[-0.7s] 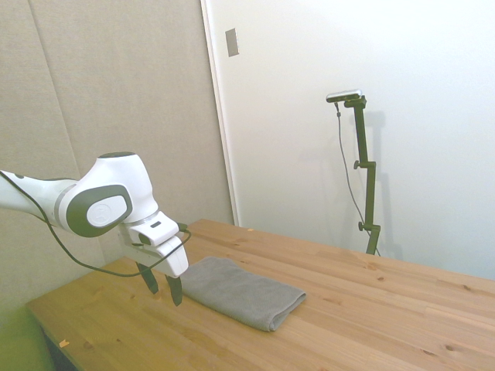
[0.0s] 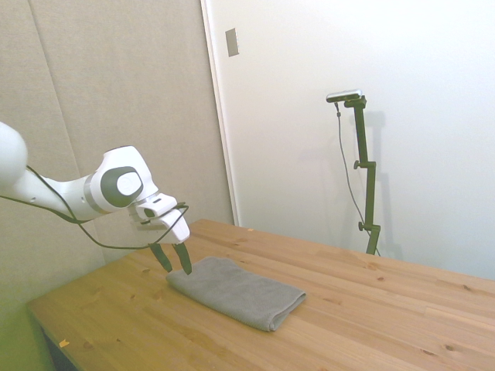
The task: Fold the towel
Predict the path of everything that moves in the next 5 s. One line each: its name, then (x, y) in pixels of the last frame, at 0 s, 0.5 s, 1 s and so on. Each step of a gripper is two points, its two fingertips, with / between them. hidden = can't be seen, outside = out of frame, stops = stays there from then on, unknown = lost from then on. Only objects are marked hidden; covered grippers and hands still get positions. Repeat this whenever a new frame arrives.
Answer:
gray towel: (237, 293) (237, 293) (237, 293) (237, 293) (237, 293) (238, 293) (237, 291) (236, 284) (243, 282) (251, 291) (257, 299)
gripper: (189, 271)/(172, 269) (182, 259)/(169, 261) (184, 266)/(172, 269) (190, 269)/(179, 273) (196, 271)/(184, 275) (193, 274)/(184, 276) (192, 272)/(188, 273) (196, 251)/(195, 251) (220, 246)/(220, 246) (254, 285)/(254, 285) (259, 291)/(259, 291)

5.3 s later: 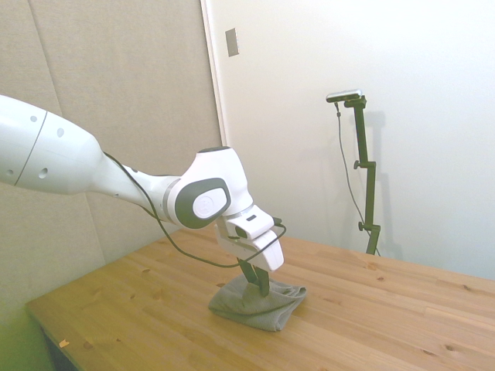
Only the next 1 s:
gripper: (264, 293)/(258, 289) (246, 284)/(234, 278) (206, 291)/(185, 288)

